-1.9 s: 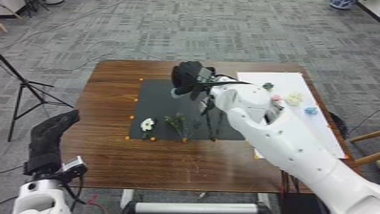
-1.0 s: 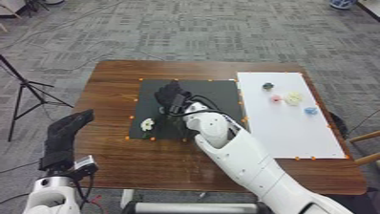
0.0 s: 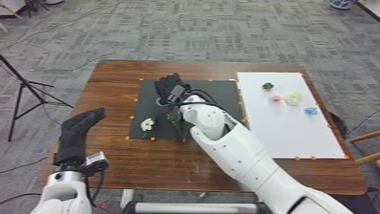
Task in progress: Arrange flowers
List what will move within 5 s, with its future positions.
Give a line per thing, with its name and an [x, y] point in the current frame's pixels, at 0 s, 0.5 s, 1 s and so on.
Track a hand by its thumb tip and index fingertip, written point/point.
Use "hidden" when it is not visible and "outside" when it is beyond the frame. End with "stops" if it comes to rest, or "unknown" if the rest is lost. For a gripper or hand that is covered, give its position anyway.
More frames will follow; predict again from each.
pale teal flower head: [161, 101] [155, 106] [150, 107] hidden hidden hidden hidden [149, 110] stops
left hand: [98, 116]/[104, 108] [101, 113]/[107, 106] [102, 111]/[109, 104] [101, 111]/[108, 103] [101, 111]/[108, 103] [101, 111]/[107, 103] [101, 111]/[107, 103] [101, 111]/[107, 103] [101, 110]/[107, 103] [95, 119]/[101, 111] [86, 132]/[93, 124]
right hand: [161, 103]/[157, 92] [155, 106]/[152, 96] [151, 107]/[149, 94] [147, 111]/[145, 97] [142, 119]/[139, 107] [140, 125]/[135, 115] [143, 124]/[140, 112] [142, 115]/[138, 102] [170, 86]/[169, 70] [268, 86]/[274, 74] [298, 107]/[305, 99]

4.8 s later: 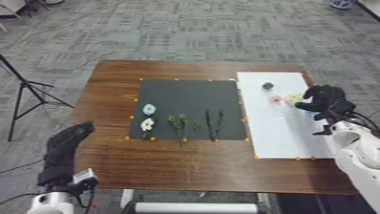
blue flower head: hidden hidden [313, 111] hidden hidden hidden hidden hidden [178, 112] stops
left hand: [86, 132]/[93, 124] [87, 133]/[94, 125] [87, 134]/[94, 125] [78, 130]/[84, 122] [79, 126]/[85, 118] [84, 124]/[90, 116] [85, 125]/[91, 116] [80, 128]/[86, 120] [91, 125]/[97, 117] [92, 126]/[98, 118] [93, 130]/[99, 122]
right hand: [295, 105]/[303, 97] [301, 109]/[308, 102] [308, 114]/[313, 106] [267, 97]/[271, 90] [209, 95]/[211, 88] [177, 104]/[175, 96] [172, 111]/[166, 103] [172, 113]/[170, 102] [179, 102]/[180, 87] [230, 85]/[231, 67] [266, 100]/[268, 89]

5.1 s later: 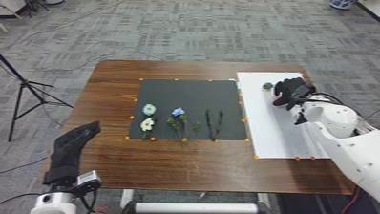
pink flower head: [277, 99] hidden hidden [193, 106] [192, 109] stops
small green flower head: [268, 86] hidden hidden [268, 86] [268, 86] hidden [275, 91] [275, 91] [275, 91] [275, 91] hidden
left hand: [93, 131]/[100, 122] [94, 131]/[101, 123] [96, 131]/[102, 122] [97, 129]/[103, 121] [98, 129]/[104, 121] [98, 132]/[104, 124] [103, 135]/[109, 127] [106, 137]/[112, 128] [108, 138]/[114, 129] stops
right hand: [273, 103]/[275, 93] [254, 92]/[256, 84] [220, 96]/[220, 89] [192, 108]/[190, 99] [191, 109]/[191, 97] [230, 96]/[228, 78] [266, 100]/[269, 84] [283, 104]/[288, 91] [290, 105]/[294, 94] [297, 107]/[299, 98] [253, 89]/[254, 81]

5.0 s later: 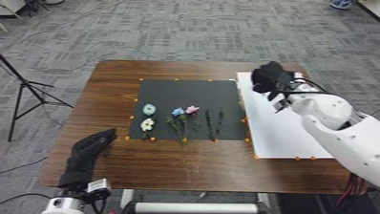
large cream flower head: hidden [226, 98] [220, 105] stops
small green flower head: hidden hidden [275, 91] hidden hidden hidden hidden hidden hidden [203, 115] [203, 115]
left hand: [110, 138]/[116, 130] [110, 136]/[116, 127] [112, 136]/[118, 128] [115, 136]/[121, 128] [117, 136]/[122, 129] [118, 137]/[123, 129] [119, 136]/[125, 128] stops
right hand: [253, 89]/[254, 81] [222, 103]/[219, 95] [214, 108]/[212, 99] [213, 97]/[216, 85] [250, 96]/[255, 84] [271, 99]/[270, 89] [256, 95]/[254, 87] [241, 101]/[239, 94] [226, 115]/[224, 107] [228, 116]/[224, 97] [224, 105]/[224, 92]

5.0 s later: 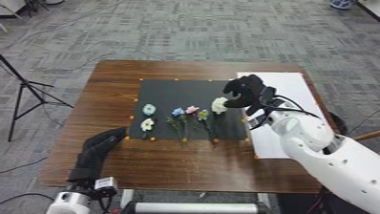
small green flower head: [203, 115] [203, 115] [203, 115] hidden hidden hidden hidden [233, 112] stops
left hand: [121, 136]/[126, 128] [121, 136]/[126, 128] [121, 136]/[126, 128] [121, 134]/[127, 127] [121, 135]/[127, 127] [121, 135]/[127, 127] [121, 135]/[128, 127] [121, 136]/[128, 128] [122, 137]/[128, 130] [121, 136]/[128, 128] [117, 133]/[107, 134]
right hand: [224, 105]/[224, 92] [195, 112]/[197, 100] [199, 122]/[198, 112] [202, 119]/[200, 110] [216, 99]/[214, 92] [225, 112]/[224, 104] [228, 119]/[229, 108] [251, 102]/[253, 88] [312, 56]/[313, 39] [287, 139]/[300, 126] [301, 135]/[313, 119]

